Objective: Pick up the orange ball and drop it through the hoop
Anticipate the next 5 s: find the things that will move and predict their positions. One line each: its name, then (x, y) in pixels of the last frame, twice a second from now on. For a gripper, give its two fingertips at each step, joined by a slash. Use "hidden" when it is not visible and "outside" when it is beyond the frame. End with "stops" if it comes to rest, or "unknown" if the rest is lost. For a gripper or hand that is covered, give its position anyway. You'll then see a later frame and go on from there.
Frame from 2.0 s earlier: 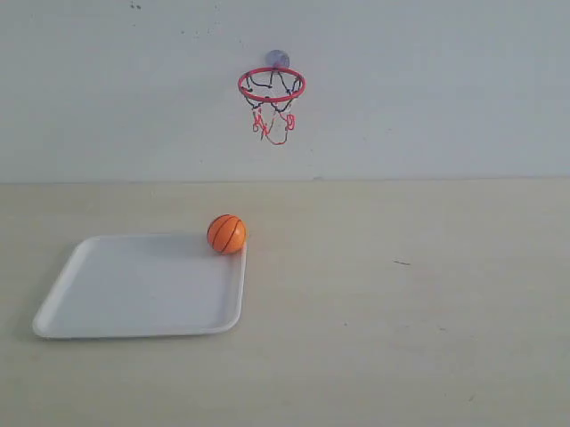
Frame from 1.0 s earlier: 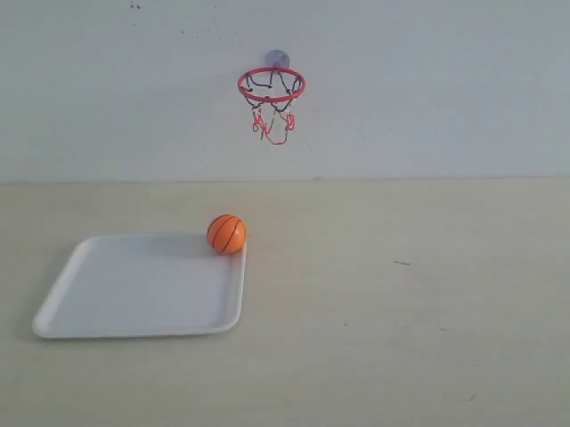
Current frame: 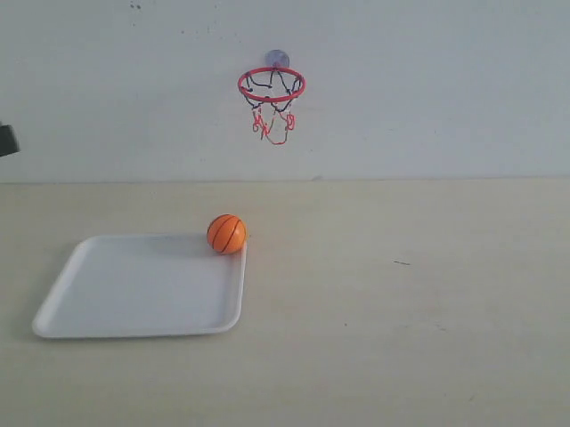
orange mini basketball: (226, 234) (226, 234) (226, 234) (226, 234) (226, 234) (226, 234) (224, 232) (208, 214) (166, 150) (170, 48) (212, 13)
robot's left gripper: outside (147, 123)/(150, 124) (65, 129)/(68, 131) (138, 169)/(140, 171) (192, 191)/(209, 199) (206, 204)/(250, 219) (209, 230)/(252, 242) (203, 208)/(233, 219) (141, 141)/(174, 156) (156, 23)/(188, 12) (211, 9)/(236, 0)

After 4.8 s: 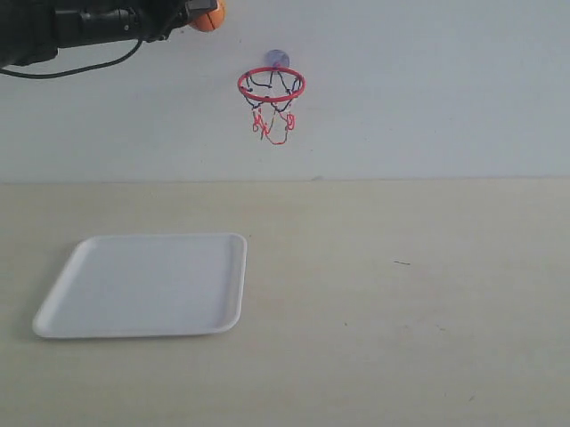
orange mini basketball: (205, 12) (222, 15) (234, 14) (232, 32) (243, 42) (258, 49) (267, 64) (268, 70) (266, 72) (264, 74) (270, 96)
robot's left gripper: (193, 9)/outside (205, 10)/(231, 4) (218, 8)/(246, 6) (216, 36)/(244, 32) (227, 40)/(254, 37) (246, 47)/(271, 46) (254, 74)/(277, 74) (255, 72)/(278, 73) (253, 64)/(277, 67) (251, 73)/(276, 77) (250, 72)/(277, 75)

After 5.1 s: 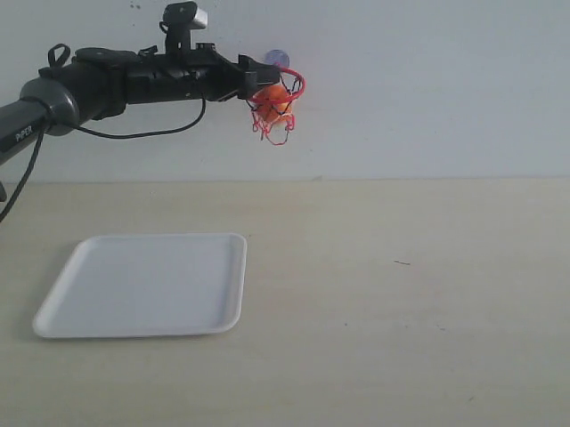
orange mini basketball: (273, 103) (312, 156) (340, 179) (372, 197) (416, 202) (436, 198) (432, 189) (416, 185) (419, 187) stops
robot's left gripper: (250, 72)/(279, 75) (258, 59)/(262, 59) (238, 77)/(240, 78) (290, 158)/(291, 159) (300, 199)/(301, 198) (298, 170)/(300, 171) (25, 95)/(29, 96) outside outside outside outside

